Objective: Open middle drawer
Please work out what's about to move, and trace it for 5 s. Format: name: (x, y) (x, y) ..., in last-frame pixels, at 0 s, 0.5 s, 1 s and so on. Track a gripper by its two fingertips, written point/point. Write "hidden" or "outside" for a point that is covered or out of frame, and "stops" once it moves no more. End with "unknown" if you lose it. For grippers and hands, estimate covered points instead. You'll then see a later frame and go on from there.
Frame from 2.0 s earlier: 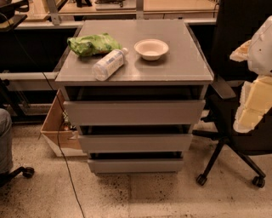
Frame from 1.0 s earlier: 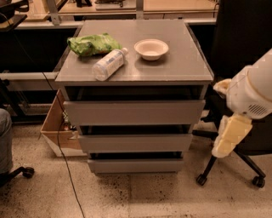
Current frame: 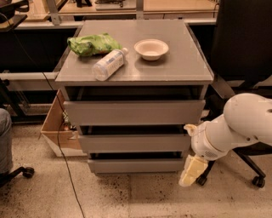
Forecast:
robot gripper: (185, 127)/(184, 184) (179, 128)/(177, 183) (173, 130)/(170, 183) (160, 134)/(154, 180) (155, 136)/(147, 178) (152, 136)/(143, 175) (149, 135)/(140, 170) (147, 130)/(138, 164) (144, 128)/(136, 161) (142, 129)/(134, 161) (140, 134)/(134, 160)

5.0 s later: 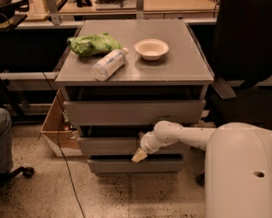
grey drawer: (135, 138) (135, 140) (135, 142) (135, 143) (136, 146) stops
robot gripper: (140, 134)/(134, 160) (138, 139)/(135, 161) (138, 141)/(135, 163) (141, 150)/(139, 176) (141, 176)/(141, 189) (144, 167)/(146, 196) (150, 152)/(150, 197) (145, 147)/(146, 190) (141, 144)/(142, 185) (141, 144)/(140, 183) (139, 150)/(139, 179)

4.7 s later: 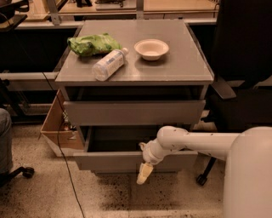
grey drawer: (136, 146) (136, 148) (136, 153) (136, 158) (136, 159) (136, 159) (136, 159) (136, 159) (136, 159) (136, 158) (136, 161)
robot gripper: (140, 144)/(139, 183) (139, 152)/(138, 177) (140, 162)/(139, 179) (142, 170)/(142, 189) (145, 165)/(145, 199) (149, 158)/(147, 202) (150, 157)/(149, 196) (151, 160)/(149, 187) (151, 165)/(150, 183) (152, 169)/(150, 182) (153, 175)/(152, 186)

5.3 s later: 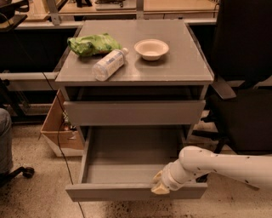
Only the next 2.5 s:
robot gripper: (154, 179)/(153, 191) (156, 178)/(155, 201) (159, 176)/(157, 211) (164, 172)/(162, 215) (175, 162)/(172, 206) (200, 137)/(193, 181)

